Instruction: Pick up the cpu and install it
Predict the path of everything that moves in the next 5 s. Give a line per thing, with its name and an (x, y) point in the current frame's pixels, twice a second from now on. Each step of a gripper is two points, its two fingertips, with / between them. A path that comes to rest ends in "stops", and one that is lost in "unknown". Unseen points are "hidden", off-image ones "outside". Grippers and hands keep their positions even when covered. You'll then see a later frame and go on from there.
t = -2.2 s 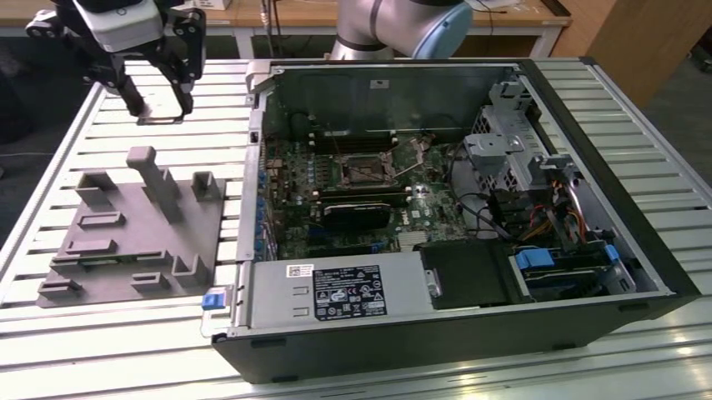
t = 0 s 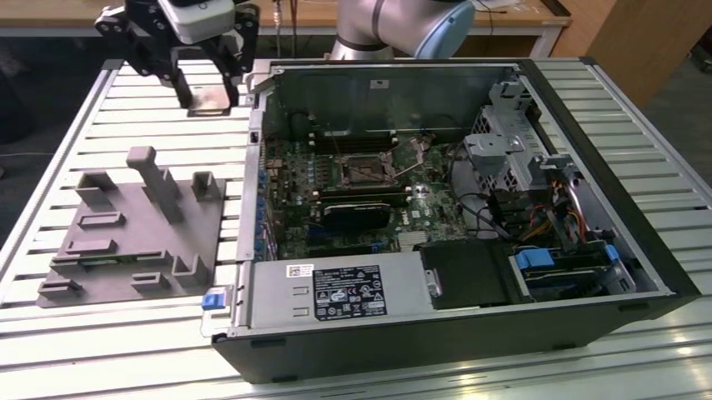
square silver CPU: (209, 100) (223, 98) (237, 97) (248, 96) (258, 95) (266, 94) (272, 94) (280, 93) (290, 91) (302, 90) (315, 88)
gripper: (236, 111)/(196, 113) (249, 110)/(209, 112) (262, 109)/(223, 110) (273, 107)/(235, 109) (281, 107)/(242, 109) (287, 106)/(249, 108) (294, 106)/(256, 108) (302, 104)/(264, 106) (313, 102)/(276, 104) (325, 100)/(288, 102) (335, 98)/(299, 99)

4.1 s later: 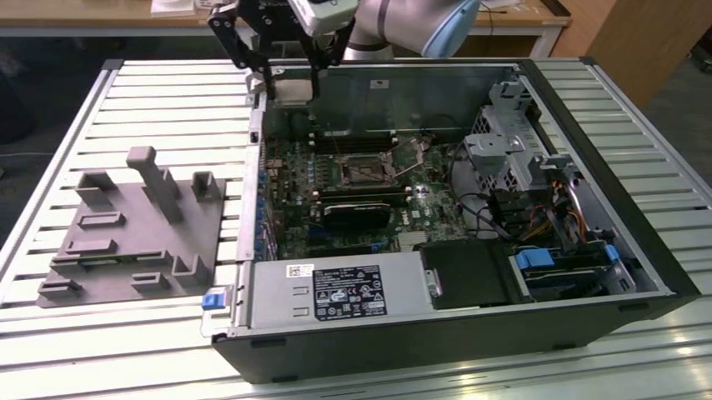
square silver CPU: (293, 91) (305, 89) (317, 87) (329, 85) (341, 84) (352, 83) (363, 81) (375, 80) stops
gripper: (315, 102)/(278, 104) (327, 100)/(291, 101) (337, 97)/(301, 99) (349, 95)/(313, 96) (360, 93)/(326, 94) (372, 91)/(338, 93) (385, 90)/(351, 91) (392, 89)/(358, 90) stops

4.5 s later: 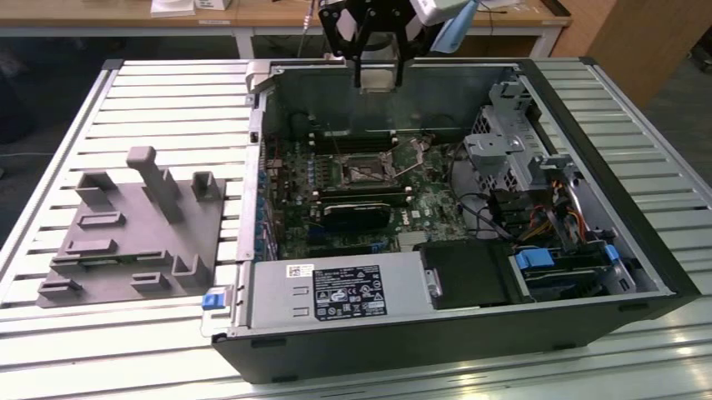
gripper: (393, 90)/(359, 90) (394, 91)/(360, 90) (394, 92)/(360, 90) (395, 94)/(361, 90) (395, 95)/(362, 90) (395, 97)/(362, 90) (395, 98)/(363, 90) (395, 100)/(364, 90) stops

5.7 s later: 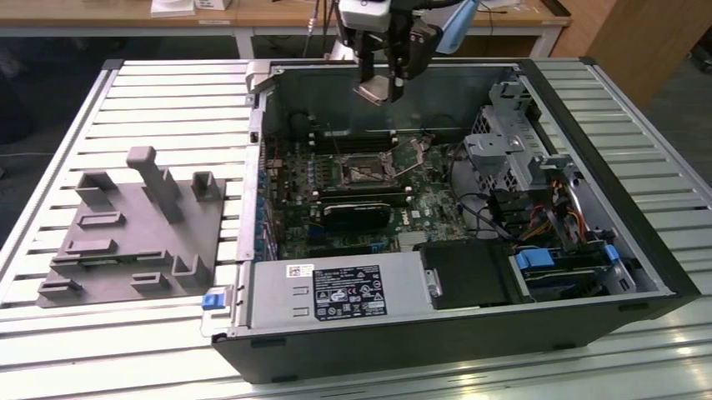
square silver CPU: (377, 89) (377, 90) (377, 90) (376, 91) (376, 92) (376, 92) (376, 93) (376, 93) (376, 98) (376, 102) (376, 107)
gripper: (393, 106)/(368, 91) (392, 107)/(369, 91) (391, 109)/(370, 91) (390, 110)/(371, 92) (388, 111)/(372, 92) (387, 112)/(373, 92) (386, 113)/(374, 93) (384, 114)/(375, 93) (383, 115)/(375, 95) (383, 120)/(375, 100) (382, 126)/(374, 105)

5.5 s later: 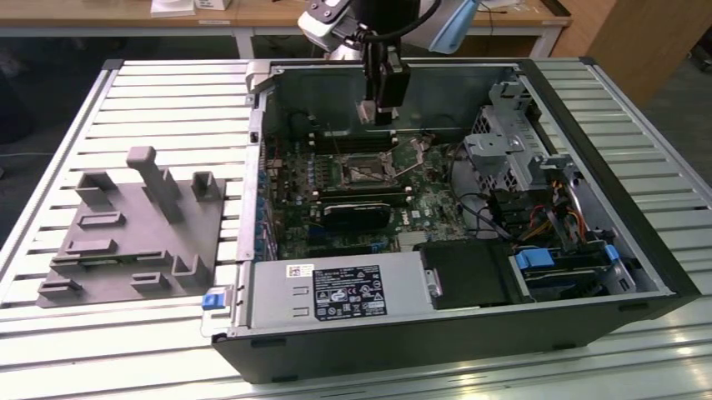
square silver CPU: (376, 111) (375, 114) (375, 116) (374, 119) (374, 122) (373, 125) (373, 128) (373, 131) (372, 134) (372, 138) (372, 141)
gripper: (382, 130)/(374, 110) (381, 132)/(374, 112) (381, 136)/(374, 116) (380, 140)/(374, 119) (378, 140)/(372, 120) (377, 142)/(372, 123) (376, 144)/(371, 124) (376, 147)/(370, 128) (376, 151)/(370, 132) (375, 155)/(369, 136) (375, 157)/(369, 138)

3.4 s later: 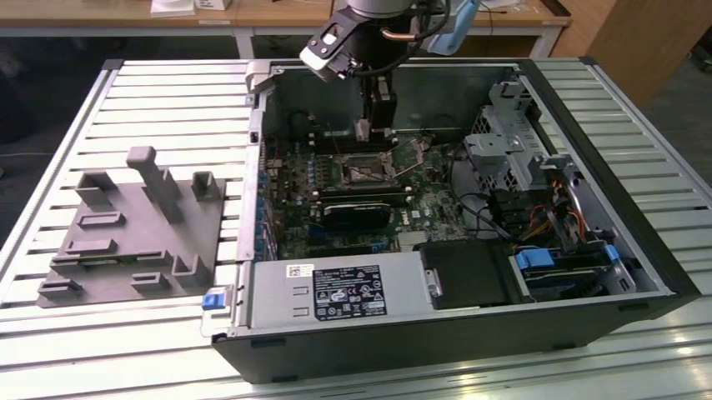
square silver CPU: (373, 130) (372, 133) (372, 137) (372, 140) (371, 142) (371, 143) (371, 144) (371, 145) (370, 147) (370, 150) (369, 153)
gripper: (376, 146)/(371, 127) (376, 150)/(370, 131) (375, 154)/(369, 135) (375, 157)/(369, 138) (374, 159)/(368, 140) (374, 160)/(368, 141) (374, 161)/(368, 142) (374, 162)/(368, 143) (373, 164)/(368, 145) (373, 167)/(368, 148) (371, 170)/(367, 151)

